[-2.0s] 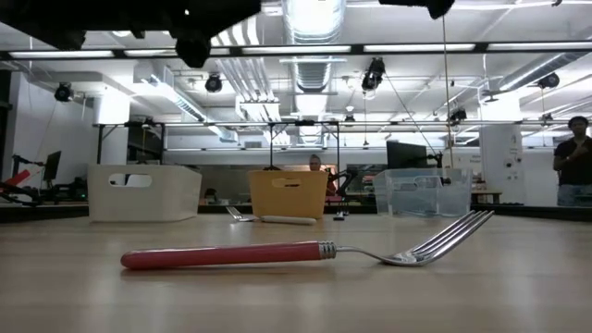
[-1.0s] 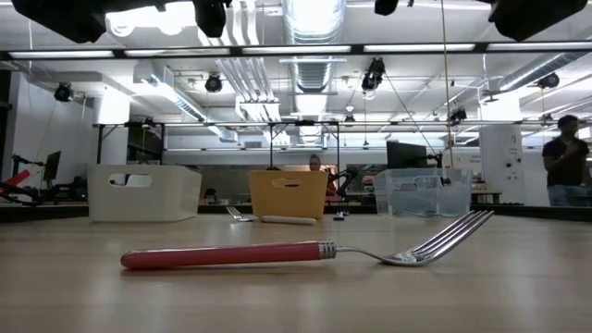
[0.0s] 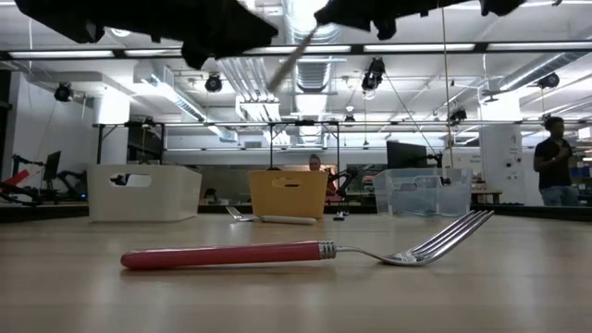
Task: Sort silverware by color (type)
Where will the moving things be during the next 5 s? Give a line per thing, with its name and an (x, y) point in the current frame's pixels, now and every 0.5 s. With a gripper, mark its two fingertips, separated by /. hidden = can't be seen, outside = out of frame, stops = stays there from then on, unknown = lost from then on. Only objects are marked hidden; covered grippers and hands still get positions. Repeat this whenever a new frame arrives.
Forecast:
white-handled utensil: (302, 48) (282, 96) (254, 104) (253, 102) (253, 101) (224, 110) (175, 125) (132, 141) (120, 157) (117, 169) hidden
robot's left gripper: (270, 35)/(275, 27) (259, 88)/(268, 85) (258, 103)/(267, 102) (258, 102)/(265, 101) (259, 102)/(261, 101) (244, 111)/(246, 110) (182, 123)/(184, 123) (142, 146)/(144, 145) (130, 169)/(132, 168) (132, 182)/(134, 181) (138, 189)/(141, 188)
robot's right gripper: (314, 12)/(315, 13) (287, 68)/(287, 68) (258, 76)/(258, 76) (260, 75)/(261, 75) (261, 73)/(262, 74) (273, 72)/(283, 77) (310, 88)/(321, 90) (356, 134)/(360, 129) (359, 138)/(361, 132) (355, 136)/(358, 130) (352, 134)/(355, 128)

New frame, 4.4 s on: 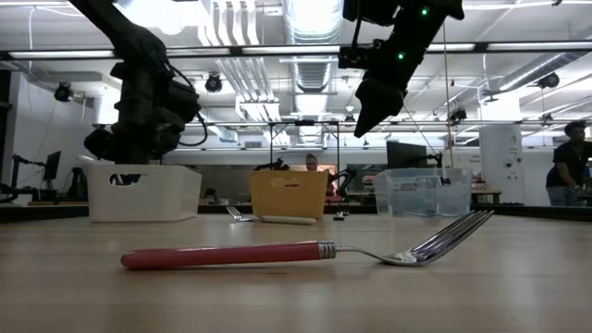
robot's left gripper: (127, 182)/(129, 182) (139, 186)/(142, 185) (140, 192)/(143, 191) (139, 192)/(147, 189) (203, 138)/(207, 132) (228, 64)/(226, 58) (208, 49)/(204, 47) (197, 34)/(193, 31) (202, 36)/(197, 33) (208, 39)/(203, 37) (209, 36)/(205, 34)
robot's right gripper: (357, 137)/(359, 131) (352, 134)/(355, 129) (351, 134)/(354, 128) (350, 133)/(353, 128) (328, 133)/(334, 134) (290, 159)/(299, 162) (277, 174)/(290, 178) (283, 183)/(299, 186) (285, 222)/(300, 221) (289, 224)/(292, 224) (298, 198)/(299, 198)

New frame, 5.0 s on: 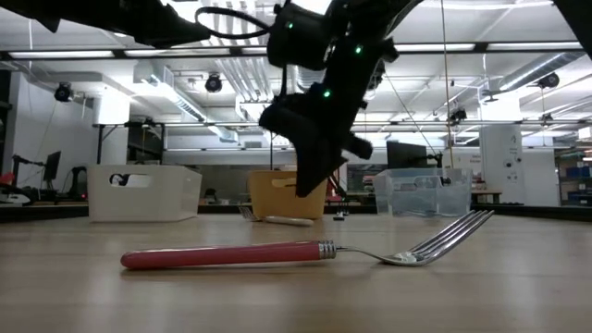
white-handled fork: (277, 218) (277, 218) (277, 218) (277, 218) (277, 218) (268, 222) (268, 223) (266, 224) (259, 225) (252, 225) (253, 224)
robot's left gripper: (209, 36)/(205, 34) (210, 34)/(206, 30) (208, 46)/(205, 36) (220, 37)/(217, 23) (214, 63)/(213, 45) (220, 69)/(221, 51) (217, 119)/(224, 101) (208, 167)/(221, 152) (154, 228)/(165, 230) (137, 203)/(147, 206) (195, 165)/(207, 163)
robot's right gripper: (298, 198)/(299, 198) (306, 185)/(307, 185) (294, 191)/(294, 191) (277, 212)/(277, 212) (295, 199)/(295, 199) (283, 227)/(283, 227) (316, 195)/(316, 194) (334, 176)/(334, 176) (326, 229)/(326, 229) (297, 206)/(297, 206) (322, 182)/(322, 182)

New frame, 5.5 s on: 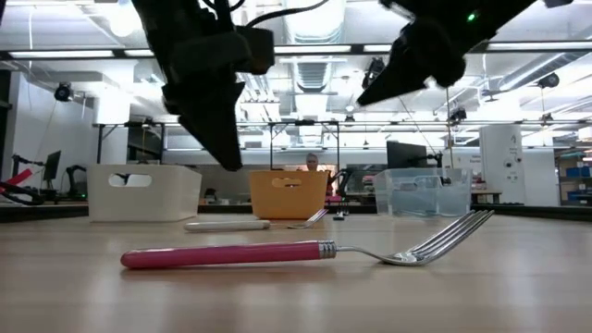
white-handled fork: (253, 224) (253, 224) (253, 224) (253, 224) (255, 224) (258, 225) (261, 226) (262, 226) (262, 226) (267, 226) (261, 196)
robot's left gripper: (229, 168)/(233, 168) (262, 175)/(266, 176) (260, 203)/(265, 207) (255, 222)/(261, 226) (261, 234)/(267, 240) (266, 235)/(267, 235) (274, 220)/(274, 220) (278, 210)/(281, 211) (254, 231)/(258, 239) (252, 255)/(252, 257) (261, 222)/(263, 222)
robot's right gripper: (358, 107)/(358, 107) (386, 80)/(386, 80) (398, 90)/(398, 90) (397, 90)/(397, 90) (396, 88)/(397, 88) (396, 88)/(397, 88) (396, 88)/(396, 88) (396, 88)/(396, 88) (396, 88)/(396, 88) (396, 88)/(396, 88) (394, 83)/(394, 82)

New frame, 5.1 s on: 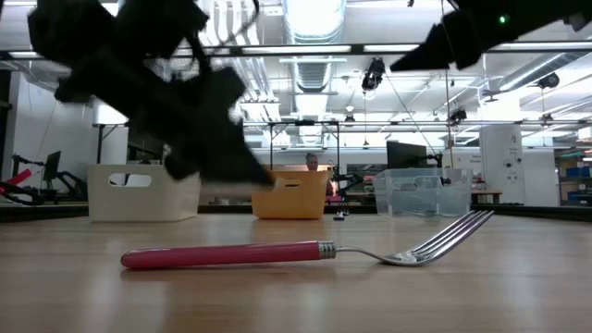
white-handled fork: (259, 188) (187, 110) (151, 140) (134, 158) hidden hidden hidden hidden hidden hidden hidden
robot's left gripper: (267, 196)/(269, 195) (201, 109)/(203, 108) (147, 138)/(149, 138) (138, 159)/(141, 159) (149, 175)/(149, 175) (179, 162)/(179, 162) (204, 124)/(204, 124) (211, 122)/(211, 122) (235, 155)/(235, 155) (274, 152)/(274, 150) (281, 216)/(282, 217)
robot's right gripper: (390, 72)/(391, 72) (382, 61)/(383, 61) (381, 82)/(381, 81) (383, 88)/(383, 88) (384, 91)/(384, 91) (384, 91)/(384, 91) (383, 90)/(383, 90) (385, 63)/(385, 63) (406, 35)/(406, 36) (412, 46)/(411, 46) (409, 61)/(409, 62)

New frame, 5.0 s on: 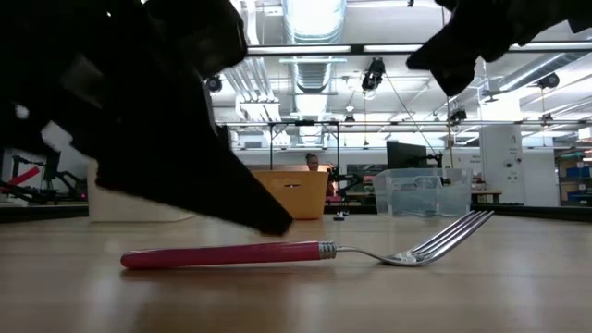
red-handled fork: (305, 250) (305, 250) (297, 249) (279, 205) (269, 116) (285, 92) (291, 98) (289, 120) (282, 162) hidden hidden
robot's left gripper: (281, 216)/(282, 217) (304, 259)/(314, 267) (297, 270)/(299, 272) (286, 216)/(288, 218) (271, 118)/(273, 119) (290, 87)/(293, 88) (289, 78)/(292, 79) (296, 103)/(299, 102) (278, 153)/(281, 152) (280, 173)/(284, 171) (281, 173)/(285, 171)
robot's right gripper: (409, 61)/(409, 62) (406, 116)/(406, 116) (407, 124)/(407, 124) (405, 122)/(405, 122) (396, 106)/(397, 114) (370, 77)/(376, 106) (374, 62)/(379, 92) (401, 98)/(406, 119) (406, 114)/(408, 130) (406, 117)/(409, 132) (405, 118)/(411, 134)

